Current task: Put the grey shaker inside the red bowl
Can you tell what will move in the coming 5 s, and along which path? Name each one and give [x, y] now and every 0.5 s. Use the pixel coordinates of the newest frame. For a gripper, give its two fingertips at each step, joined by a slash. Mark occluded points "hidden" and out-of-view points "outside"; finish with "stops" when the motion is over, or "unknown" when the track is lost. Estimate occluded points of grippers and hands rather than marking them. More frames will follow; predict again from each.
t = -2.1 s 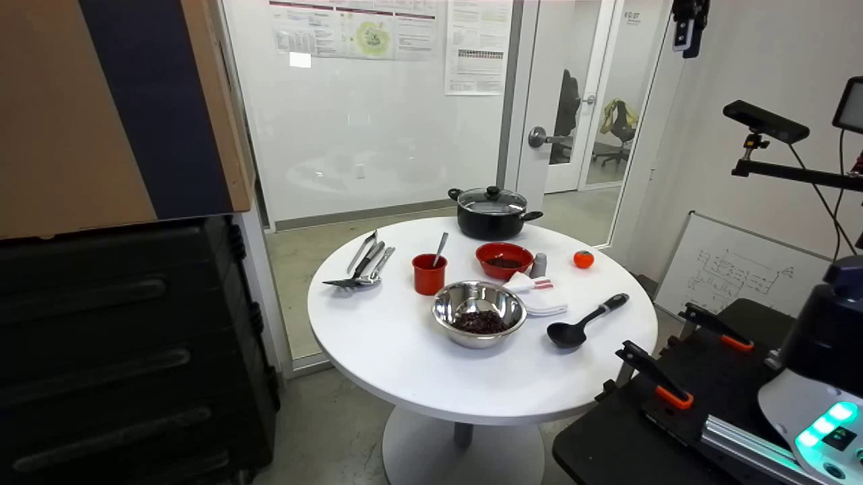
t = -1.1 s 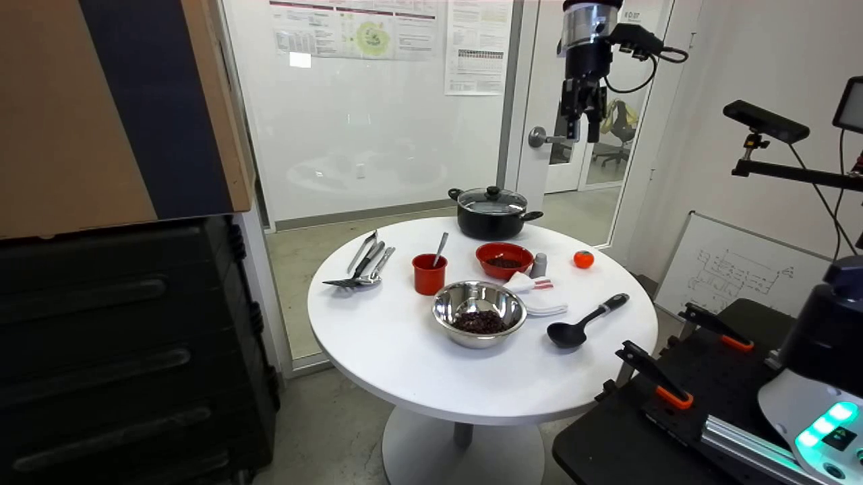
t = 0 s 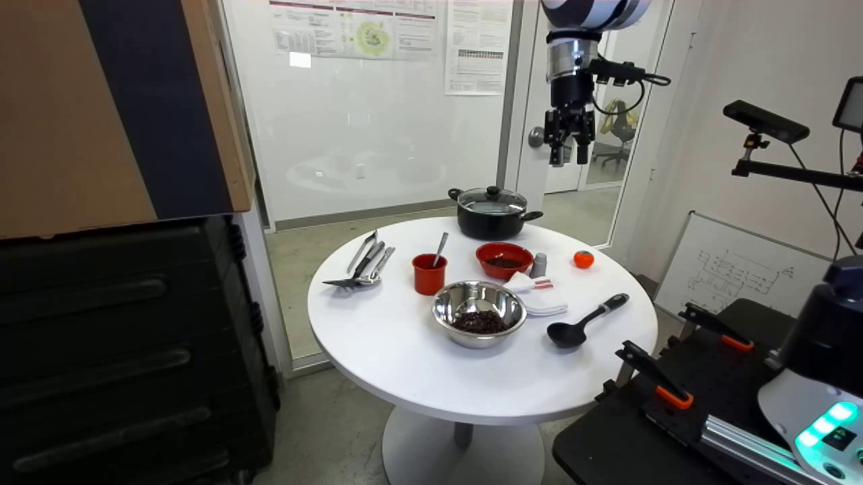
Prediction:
gripper: [582, 164]/[560, 168] [582, 188]/[551, 194] [614, 202]/[579, 209] [620, 206]/[585, 213] [612, 215]/[578, 220] [594, 233]/[562, 237] [590, 237]/[559, 241] [586, 243]/[555, 247] [575, 242]/[544, 246] [564, 247]/[535, 250] [559, 249]/[529, 252]

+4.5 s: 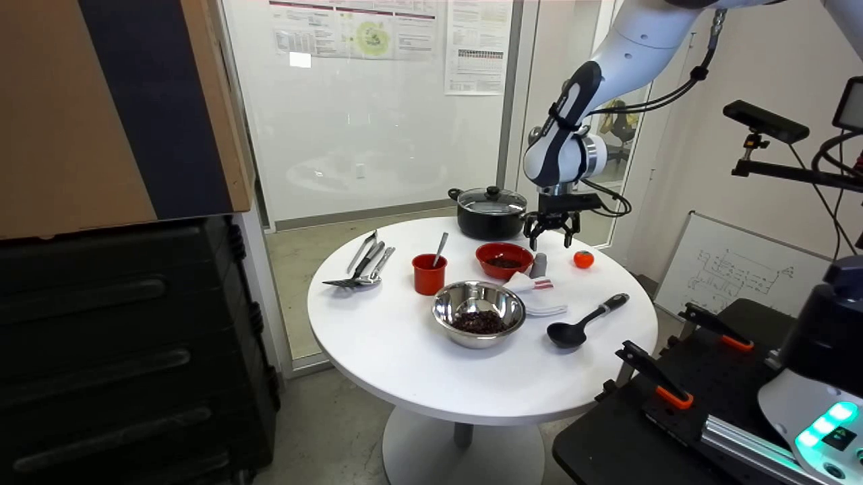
grey shaker: [539, 267] [539, 267] [539, 267] [540, 267] [541, 267] [542, 265] [547, 249] [535, 231] [512, 244] [510, 251] [505, 255]
gripper: [565, 247]/[535, 250] [559, 249]/[529, 252] [560, 250]/[530, 252] [558, 255]/[529, 257] [550, 258]/[538, 259] [550, 257]/[540, 258] [557, 242]/[547, 243] [545, 223]/[535, 224] [521, 234]/[511, 236] [518, 243]/[508, 246] [513, 248]/[504, 250]

